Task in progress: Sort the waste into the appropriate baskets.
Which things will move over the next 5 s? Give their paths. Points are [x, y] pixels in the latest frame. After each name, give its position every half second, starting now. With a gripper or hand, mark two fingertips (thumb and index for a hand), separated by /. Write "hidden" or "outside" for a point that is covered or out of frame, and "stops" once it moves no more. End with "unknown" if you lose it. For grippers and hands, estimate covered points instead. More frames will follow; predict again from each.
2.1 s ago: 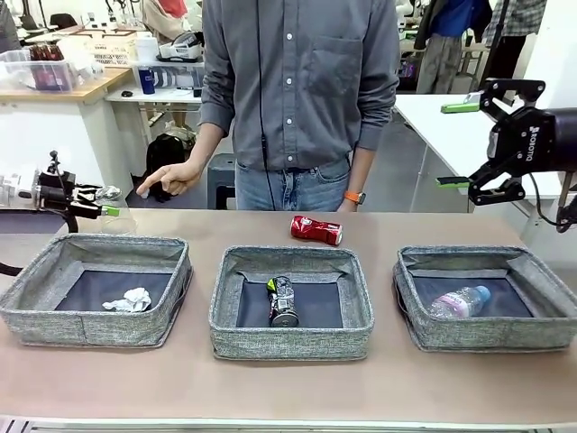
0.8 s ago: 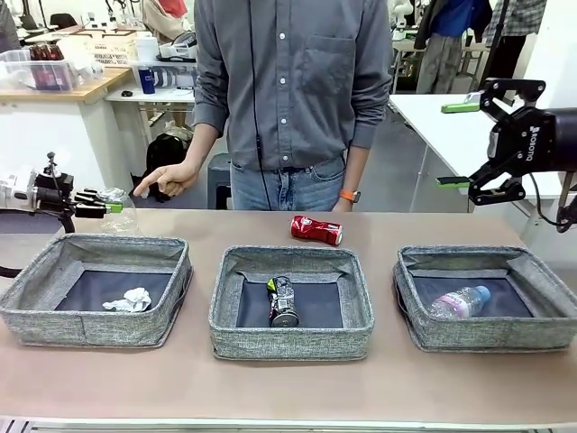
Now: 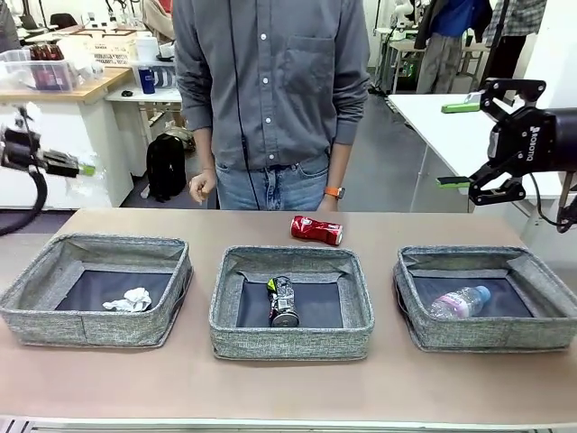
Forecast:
clear plastic cup: [87, 176] [57, 162] [49, 182] [51, 177] [106, 150] [170, 123] [223, 106] [252, 91] [258, 88] stops
hand on the left: [203, 195]/[199, 204] [213, 217]/[208, 227] [210, 217]/[206, 227] [218, 217]/[213, 227] [227, 217]/[222, 227] [235, 217]/[230, 227] stops
hand on the right: [318, 215]/[322, 226] [312, 213]/[316, 224] [314, 214]/[317, 225] [320, 215]/[323, 226] [328, 216]/[331, 227] [335, 216]/[338, 227] [335, 216]/[339, 227] [335, 216]/[339, 227] [335, 216]/[338, 227] [335, 215]/[339, 226] [337, 198]/[334, 210]
robot's left gripper: [95, 172]/[95, 168] [73, 162]/[73, 165] [63, 183]/[64, 188] [64, 178]/[65, 183] [115, 139]/[112, 148] [193, 120]/[182, 129] [246, 108]/[229, 113] [280, 86]/[261, 90] stops

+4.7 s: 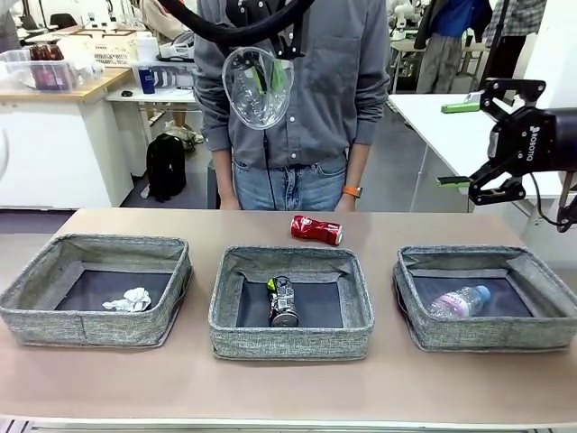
clear plastic cup: [258, 88] [258, 88] [258, 88] [258, 88] [258, 88] [322, 99] [447, 129] [484, 249] [468, 287] [451, 276] [450, 273]
hand on the right: [335, 215]/[339, 226] [338, 187]/[330, 199] [400, 200]/[420, 224] [411, 210]/[439, 233] [414, 212]/[444, 235] [415, 211]/[444, 234] [416, 208]/[445, 231] [414, 211]/[444, 235] stops
robot's left gripper: [281, 87]/[262, 91] [281, 87]/[262, 91] [281, 87]/[262, 91] [281, 87]/[262, 91] [281, 87]/[262, 91] [344, 82]/[323, 88] [475, 119]/[448, 125] [514, 226]/[487, 225] [499, 269]/[477, 265] [477, 262]/[459, 259] [475, 256]/[458, 253]
robot's right gripper: [438, 179]/[442, 112] [438, 179]/[442, 112] [438, 179]/[442, 112] [438, 179]/[442, 112] [438, 180]/[442, 113] [512, 197]/[515, 132] outside outside stops

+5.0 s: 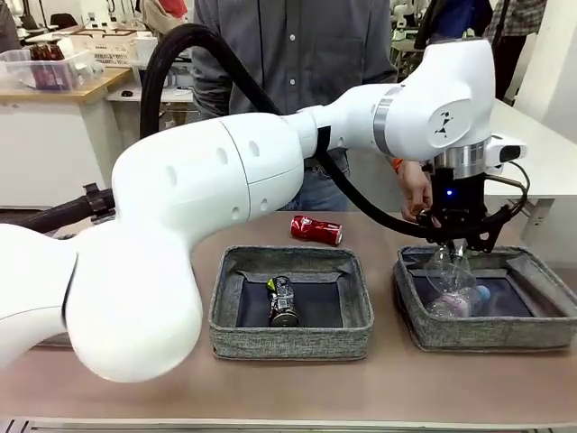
clear plastic cup: [450, 273] [453, 283] [462, 281] stops
hand on the left: outside outside outside outside [216, 216]/[210, 226] [219, 216]/[214, 226] [227, 217]/[222, 227] [234, 217]/[229, 227] [239, 217]/[233, 227] stops
hand on the right: [413, 214]/[439, 235] [408, 208]/[436, 229] [376, 189]/[379, 199] [346, 203]/[349, 214] [327, 212]/[330, 223] [325, 213]/[329, 224] [329, 215]/[333, 226] [337, 217]/[340, 228] [340, 217]/[343, 228] [336, 217]/[340, 228] [334, 217]/[338, 228]
robot's left gripper: [475, 256]/[458, 253] [480, 250]/[463, 247] [498, 237]/[458, 232] [483, 185]/[426, 189] [398, 129]/[344, 145] [341, 139]/[286, 153] [341, 139]/[286, 153] [329, 140]/[274, 153] [268, 175]/[223, 182] [160, 173]/[121, 188] [172, 152]/[140, 197]
robot's right gripper: outside outside outside outside [554, 206]/[564, 144] [512, 204]/[513, 144] [500, 202]/[499, 143] [499, 203]/[498, 144] [458, 231]/[452, 173] [456, 226]/[452, 166] [400, 214]/[399, 151]

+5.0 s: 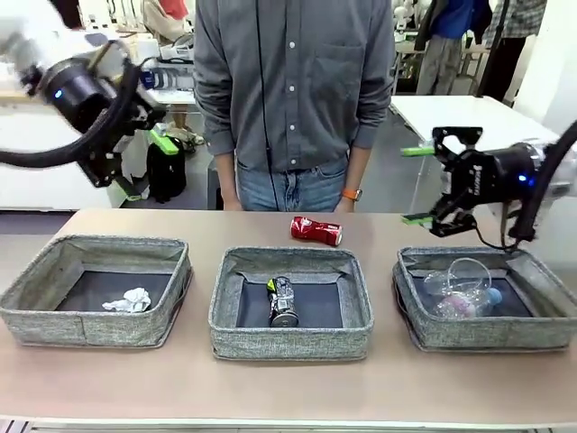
hand on the right: [334, 217]/[338, 228] [335, 217]/[339, 228] [337, 216]/[341, 227] [336, 216]/[340, 226] [337, 211]/[341, 221] [338, 207]/[342, 216] [324, 190]/[330, 206] [312, 177]/[321, 200] stops
robot's left gripper: [172, 152]/[140, 197] [176, 157]/[153, 209] [170, 150]/[147, 200] [102, 148]/[87, 205] [111, 139]/[95, 195] stops
robot's right gripper: [400, 214]/[399, 151] [381, 204]/[381, 143] [394, 202]/[395, 140] [455, 204]/[455, 146] [453, 205]/[453, 147] [453, 205]/[453, 147] [453, 205]/[453, 147] [453, 205]/[453, 147] [414, 191]/[404, 146] [341, 206]/[316, 202] [350, 184]/[325, 201]

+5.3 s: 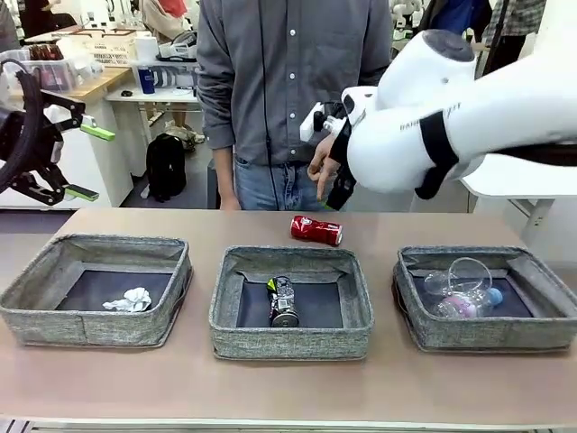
red soda can: [316, 230] [316, 230] [316, 230] [316, 230] [316, 230] [316, 231] [321, 229] [330, 225] [344, 216] [365, 198] [341, 159]
hand on the left: [238, 216]/[232, 226] [239, 216]/[232, 226] [239, 216]/[232, 226] [238, 216]/[232, 226] [238, 216]/[232, 226] [237, 216]/[231, 226] [234, 217]/[228, 227] [232, 218]/[226, 228] [225, 219]/[220, 229] [214, 220]/[208, 230] [208, 220]/[202, 229]
hand on the right: [310, 175]/[319, 200] [310, 176]/[319, 200] [310, 176]/[318, 200] [310, 176]/[318, 200] [310, 177]/[317, 200] [309, 177]/[316, 201] [312, 177]/[314, 198] [316, 178]/[311, 193] [319, 187]/[312, 198] [320, 207]/[320, 218] [321, 214]/[324, 225]
robot's right gripper: [342, 175]/[327, 205] [334, 197]/[323, 224] [335, 208]/[323, 230] [332, 216]/[319, 236] [331, 221]/[317, 240] [329, 228]/[317, 243] [327, 230]/[321, 238] [328, 226]/[323, 233] [375, 208]/[372, 216] [384, 189]/[378, 199] [351, 165]/[340, 172]

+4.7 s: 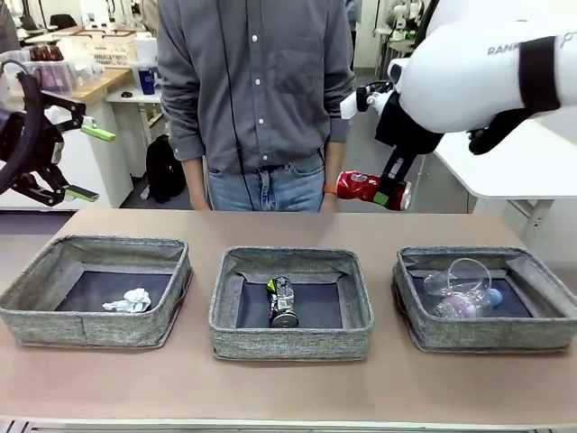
red soda can: [373, 190] [319, 139] [279, 101] [280, 70] [281, 59] [281, 59] [281, 59] [280, 60] [280, 60] [280, 60] [281, 83]
hand on the left: [209, 220]/[204, 230] [206, 219]/[201, 229] [216, 219]/[211, 229] [232, 219]/[226, 229] stops
hand on the right: [320, 215]/[324, 226] [321, 214]/[325, 225] [325, 216]/[328, 227] [334, 218]/[338, 229] [338, 219]/[342, 230] [337, 218]/[341, 229] [337, 217]/[341, 228] [336, 216]/[340, 227] [322, 169]/[317, 178] [297, 173]/[309, 195] [290, 180]/[308, 208]
robot's right gripper: [384, 188]/[378, 197] [336, 144]/[320, 148] [295, 108]/[271, 108] [297, 78]/[272, 80] [298, 67]/[273, 68] stops

